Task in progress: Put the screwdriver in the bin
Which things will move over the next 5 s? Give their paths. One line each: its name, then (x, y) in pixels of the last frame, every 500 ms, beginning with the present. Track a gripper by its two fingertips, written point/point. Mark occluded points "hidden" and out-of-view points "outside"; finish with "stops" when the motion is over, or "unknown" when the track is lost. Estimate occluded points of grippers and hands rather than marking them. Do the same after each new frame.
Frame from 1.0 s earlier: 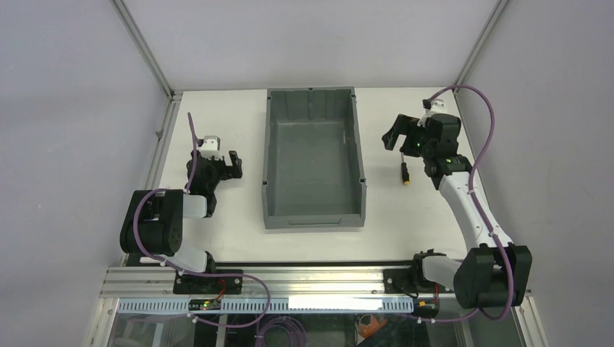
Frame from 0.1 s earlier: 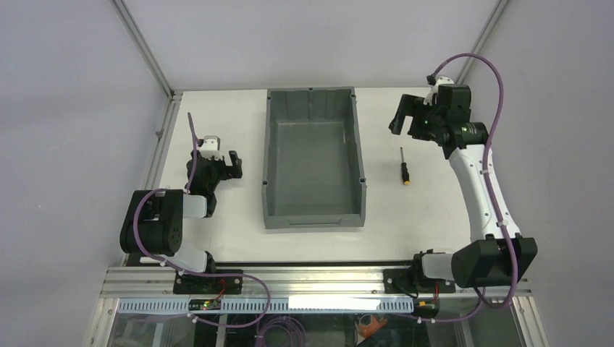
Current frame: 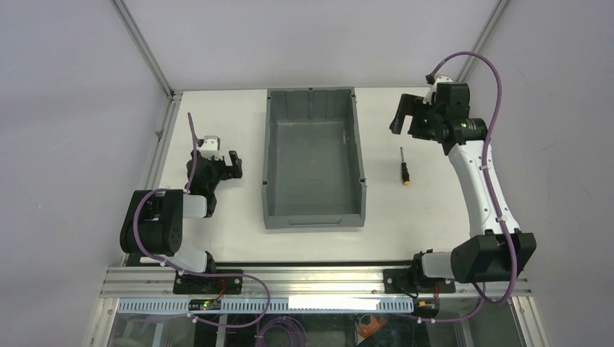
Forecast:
black and yellow screwdriver: (404, 168) (404, 168) (404, 168) (404, 168) (404, 168) (404, 168) (403, 159) (400, 139) (389, 115) (359, 110) (333, 125)
right gripper: (392, 130)/(422, 135) (390, 144)/(418, 146) (388, 163)/(414, 165) (394, 170)/(413, 172) (399, 174)/(409, 175) (401, 174)/(408, 175) (400, 166)/(407, 167) (396, 147)/(404, 149) (383, 125)/(392, 127) (354, 120)/(364, 122) (328, 136)/(337, 137)

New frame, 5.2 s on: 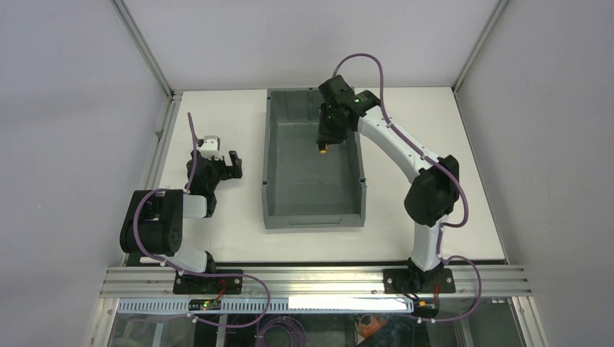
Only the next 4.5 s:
black and yellow screwdriver: (322, 131) (318, 145) (317, 151) (317, 157) stops
right gripper: (318, 142)/(326, 143) (314, 154)/(321, 154) (313, 160)/(321, 160) (313, 165)/(321, 165) (310, 164)/(324, 164) (308, 162)/(327, 162) (301, 142)/(329, 143) (312, 123)/(343, 124) (344, 132)/(375, 134) (378, 146)/(409, 149)

